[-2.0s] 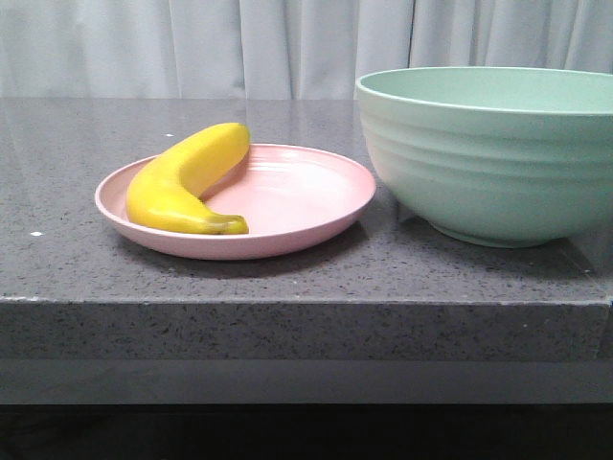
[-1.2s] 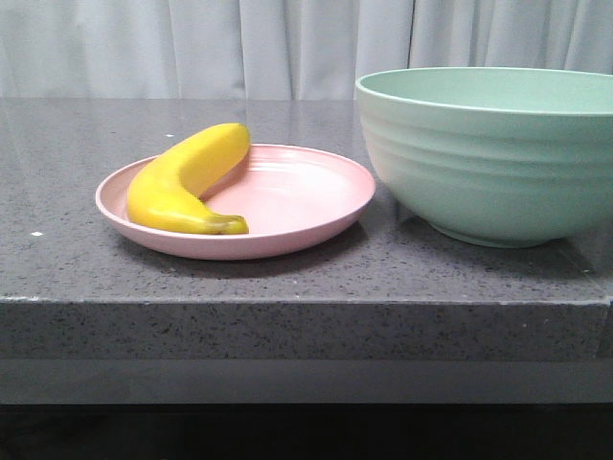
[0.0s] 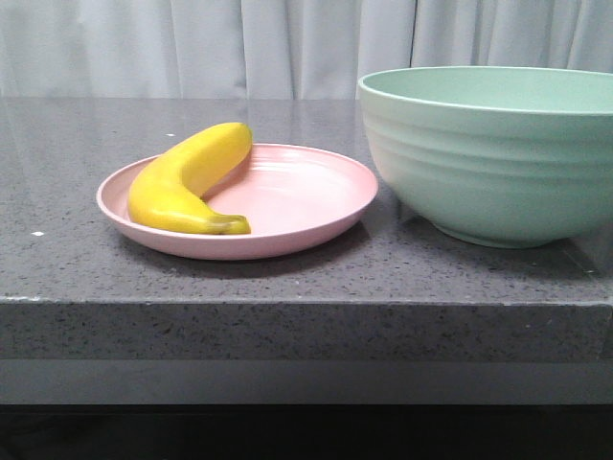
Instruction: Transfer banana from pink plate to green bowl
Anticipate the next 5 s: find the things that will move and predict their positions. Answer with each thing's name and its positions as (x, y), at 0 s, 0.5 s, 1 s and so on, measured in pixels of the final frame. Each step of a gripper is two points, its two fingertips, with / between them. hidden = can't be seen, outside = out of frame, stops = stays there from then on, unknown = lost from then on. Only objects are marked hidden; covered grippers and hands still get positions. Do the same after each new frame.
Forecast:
yellow banana: (184, 179) (184, 179) (184, 179) (184, 179) (184, 179) (186, 179) (191, 179) (205, 48) hidden hidden hidden
robot's left gripper: outside outside outside outside (98, 139)/(166, 140) (127, 199)/(192, 204) (153, 200)/(198, 203) (185, 98)/(215, 97) outside outside outside

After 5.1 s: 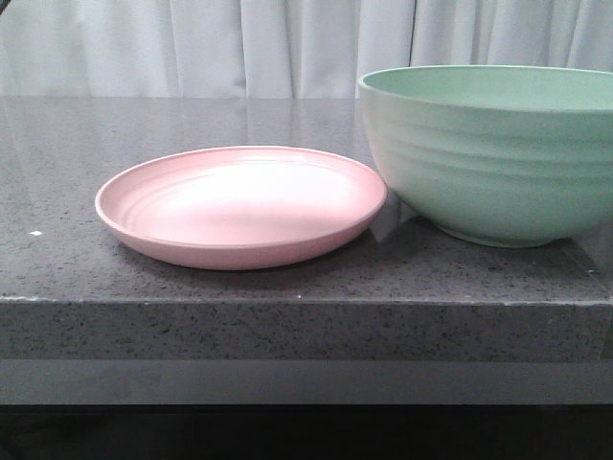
yellow banana: hidden (411, 25) (471, 66) (455, 89) (463, 109) stops
robot's right gripper: outside outside (471, 10)/(502, 16) outside/(510, 2) outside outside outside outside stops

